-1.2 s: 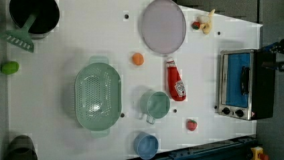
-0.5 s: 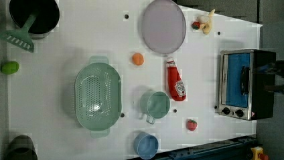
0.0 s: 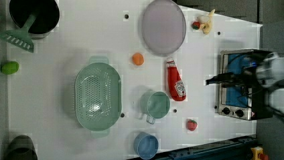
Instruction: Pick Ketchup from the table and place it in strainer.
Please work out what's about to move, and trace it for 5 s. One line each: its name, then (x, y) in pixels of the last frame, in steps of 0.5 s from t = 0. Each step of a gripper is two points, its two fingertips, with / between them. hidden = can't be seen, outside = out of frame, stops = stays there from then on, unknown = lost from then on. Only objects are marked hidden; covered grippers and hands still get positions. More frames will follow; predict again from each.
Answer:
red ketchup bottle: (176, 81) (176, 81) (176, 81) (176, 81) (181, 81) (202, 76) (214, 71) (182, 79) (143, 87) (104, 95) (95, 97)
black robot gripper: (206, 82)/(217, 82) (190, 85)/(202, 85) (178, 85)/(190, 85) (169, 91)/(180, 89) (174, 90)/(185, 89) (194, 87)/(205, 86) (205, 83)/(217, 83) (173, 92)/(186, 93) (140, 98)/(153, 99) (108, 104)/(121, 105) (125, 86)/(141, 90)

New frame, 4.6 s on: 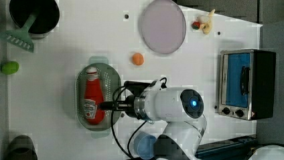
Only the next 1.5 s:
black robot gripper: (99, 106)/(112, 107) (135, 78)/(152, 84) (190, 56)/(208, 70) (248, 54)/(259, 77)

